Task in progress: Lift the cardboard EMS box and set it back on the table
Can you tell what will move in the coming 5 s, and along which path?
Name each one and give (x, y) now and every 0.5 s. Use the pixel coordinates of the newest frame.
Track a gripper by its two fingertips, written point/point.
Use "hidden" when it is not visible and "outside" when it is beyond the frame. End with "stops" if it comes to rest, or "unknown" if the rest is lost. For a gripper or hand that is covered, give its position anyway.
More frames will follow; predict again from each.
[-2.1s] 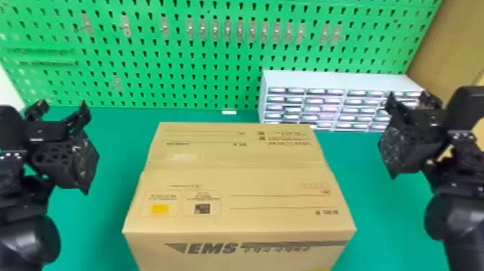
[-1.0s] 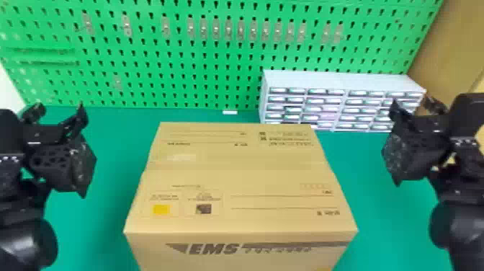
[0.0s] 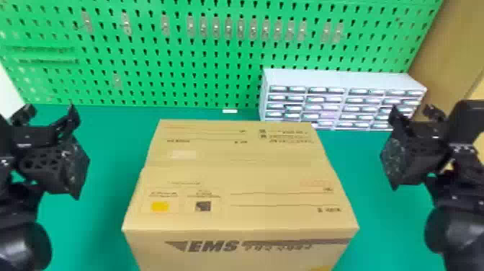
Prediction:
cardboard EMS box: (240, 201) (239, 195) (240, 191) (241, 187) (241, 184) (241, 183) (241, 183) (241, 183) (230, 183) (226, 182) (223, 182)
left gripper: (30, 106)/(73, 106) (31, 106)/(73, 107) (29, 107)/(71, 107) (27, 108)/(69, 108) (24, 109)/(67, 108) (28, 111)/(71, 111) (35, 113)/(76, 114) (61, 106)/(102, 108) (84, 103)/(122, 107) stops
right gripper: (394, 107)/(427, 107) (393, 107)/(426, 106) (392, 107)/(424, 106) (391, 108)/(423, 107) (390, 108)/(421, 108) (379, 113)/(410, 113) (365, 119)/(396, 119) (347, 118)/(377, 118) (329, 117)/(358, 116) (322, 115)/(352, 115) (318, 114)/(348, 114)

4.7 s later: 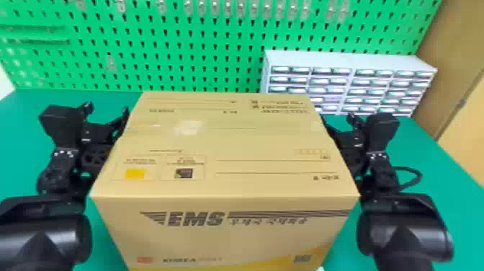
cardboard EMS box: (225, 182) (222, 182) (221, 179) (219, 173) (212, 162) (211, 161) (212, 160) (212, 167) (213, 174) (213, 182) (213, 183)
left gripper: (90, 104)/(127, 107) (85, 104)/(123, 107) (83, 99)/(121, 103) (77, 92)/(117, 95) (62, 76)/(105, 78) (62, 75)/(104, 77) (62, 75)/(105, 76) (67, 84)/(108, 86) (73, 95)/(112, 97) (79, 111)/(116, 111) (79, 119)/(116, 120)
right gripper: (320, 114)/(350, 114) (317, 114)/(347, 114) (317, 111)/(348, 109) (318, 103)/(348, 101) (317, 86)/(347, 84) (316, 86)/(346, 83) (315, 85)/(346, 83) (314, 93)/(344, 90) (312, 102)/(340, 100) (305, 117)/(334, 114) (306, 123)/(334, 122)

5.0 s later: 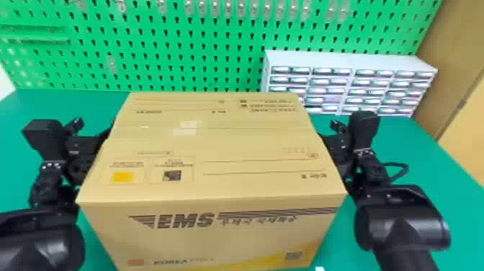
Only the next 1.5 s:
left gripper: (79, 119)/(116, 120) (44, 117)/(84, 117) (15, 113)/(59, 113) (12, 105)/(57, 104)
right gripper: (306, 123)/(334, 122) (352, 122)/(382, 121) (389, 121)/(421, 120) (393, 118)/(426, 117)

